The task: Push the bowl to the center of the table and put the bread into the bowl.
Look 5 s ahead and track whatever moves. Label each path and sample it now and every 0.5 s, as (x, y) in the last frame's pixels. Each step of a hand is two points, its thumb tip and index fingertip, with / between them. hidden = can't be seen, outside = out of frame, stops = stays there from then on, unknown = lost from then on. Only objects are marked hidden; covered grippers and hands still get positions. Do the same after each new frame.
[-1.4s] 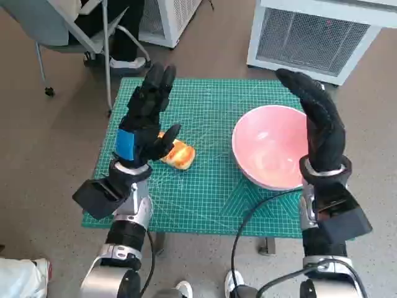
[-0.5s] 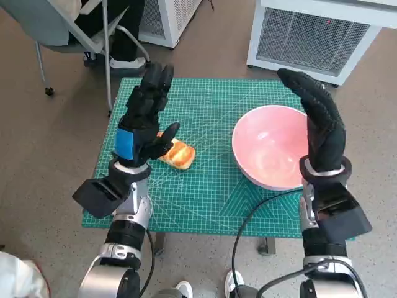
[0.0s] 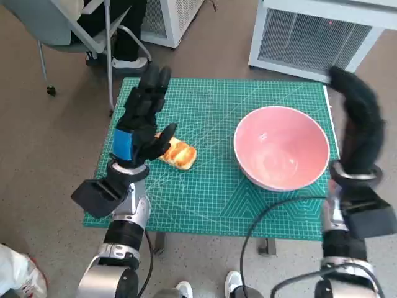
pink bowl: (280, 148) (280, 148) (280, 148) (280, 148) (266, 143) (253, 141) (241, 142) stops
left robot hand: (174, 125)/(167, 68) (171, 124)/(164, 67) (169, 123)/(161, 67) (166, 122)/(158, 66) (159, 122)/(151, 65) (151, 127)/(142, 66) (146, 132)/(140, 73) (143, 142)/(149, 92) (146, 148)/(162, 105) (153, 150)/(175, 115) (160, 153)/(182, 126)
right robot hand: (350, 114)/(330, 70) (353, 116)/(332, 84) (356, 118)/(333, 99) (359, 120)/(335, 113) (337, 112)/(313, 110) (324, 104)/(300, 102) (317, 91)/(291, 88) (340, 72)/(306, 58) (357, 91)/(305, 52) (360, 120)/(297, 65) (349, 127)/(294, 77)

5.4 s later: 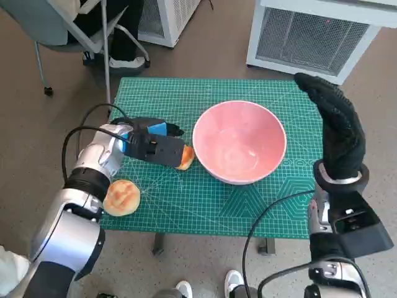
long striped bread: (172, 151) (168, 155) (161, 149) (156, 123) (179, 104) (221, 108) (236, 125) (241, 133) (243, 138) (242, 143) (240, 147)
left robot hand: (161, 156)/(182, 133) (160, 159)/(178, 141) (154, 155)/(170, 136) (149, 133)/(165, 108) (170, 116)/(188, 89) (208, 118)/(234, 95) (222, 131)/(247, 112) (222, 130)/(249, 101) (203, 134)/(232, 97) (158, 150)/(187, 111) (114, 166)/(143, 126)
right robot hand: (349, 127)/(297, 76) (348, 128)/(295, 77) (346, 129)/(294, 79) (346, 130)/(294, 80) (347, 130)/(294, 80) (348, 131)/(295, 81) (352, 134)/(300, 84) (353, 135)/(302, 85) (353, 137)/(302, 86) (353, 138)/(300, 88) (352, 139)/(298, 90)

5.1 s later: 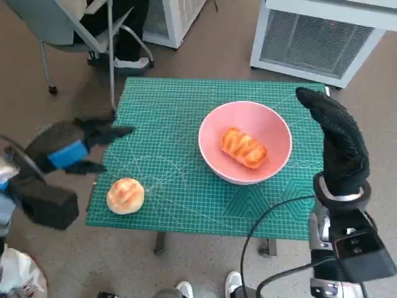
round bread bun: (123, 197) (123, 197) (123, 197) (123, 197) (123, 199) (129, 168) (190, 106) (233, 117) (238, 142) (233, 163) (236, 163)
left robot hand: (105, 169)/(134, 129) (113, 190)/(142, 152) (118, 202)/(144, 167) (121, 204)/(143, 178) (122, 205)/(140, 188) (121, 177)/(143, 154) (182, 119)/(200, 92) (228, 127)/(249, 106) (233, 144)/(254, 128) (230, 144)/(255, 117) (232, 128)/(256, 72)
right robot hand: (352, 140)/(298, 91) (349, 140)/(292, 92) (349, 139)/(292, 91) (351, 138)/(294, 90) (351, 138)/(293, 89) (351, 138)/(294, 89) (348, 133)/(291, 84) (346, 132)/(290, 84) (351, 134)/(295, 85) (358, 134)/(303, 84) (368, 130)/(310, 75)

